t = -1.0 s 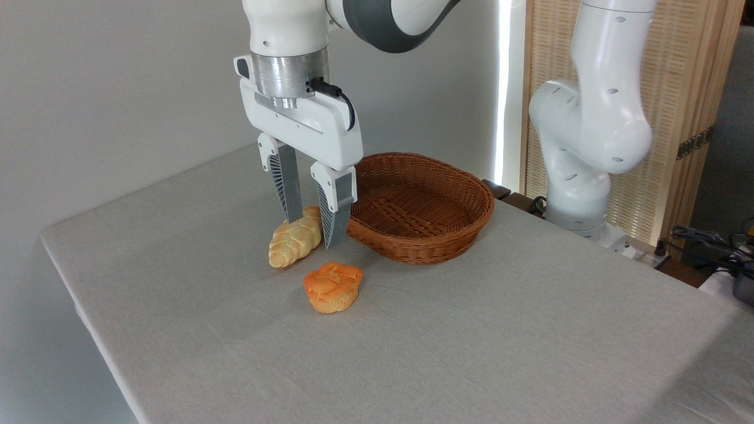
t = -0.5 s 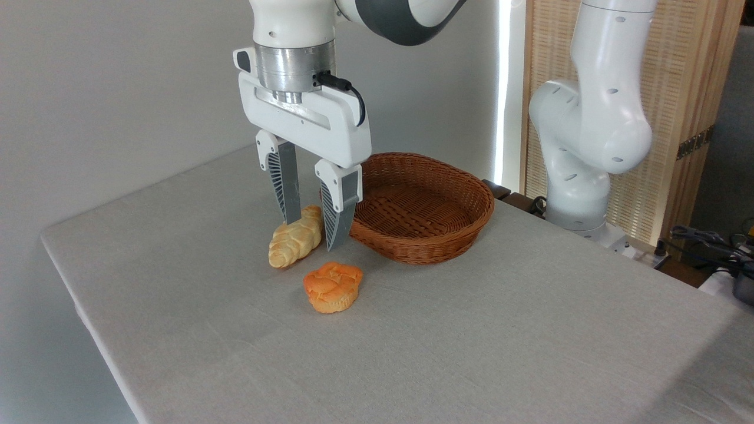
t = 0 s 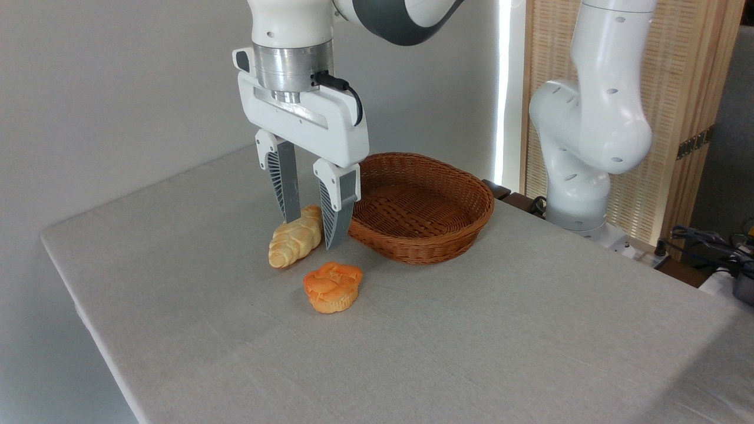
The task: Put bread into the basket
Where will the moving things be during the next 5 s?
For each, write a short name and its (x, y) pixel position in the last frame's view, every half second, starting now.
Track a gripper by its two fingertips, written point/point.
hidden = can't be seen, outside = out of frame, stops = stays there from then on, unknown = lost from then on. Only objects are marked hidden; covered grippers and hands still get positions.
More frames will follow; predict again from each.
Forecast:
orange muffin: (333, 287) (333, 287) (333, 287) (331, 280) (330, 271) (329, 273) (321, 269) (330, 229) (366, 197) (396, 202) (425, 207)
robot gripper: (290, 223)/(329, 250) (307, 232)/(343, 260) (314, 261)/(346, 287) (318, 270)/(349, 297) (320, 266)/(349, 295) (320, 265)/(343, 290) (312, 259)/(332, 281) (321, 218)/(342, 241) (340, 186)/(363, 208) (330, 188)/(354, 212) (320, 191)/(345, 217)

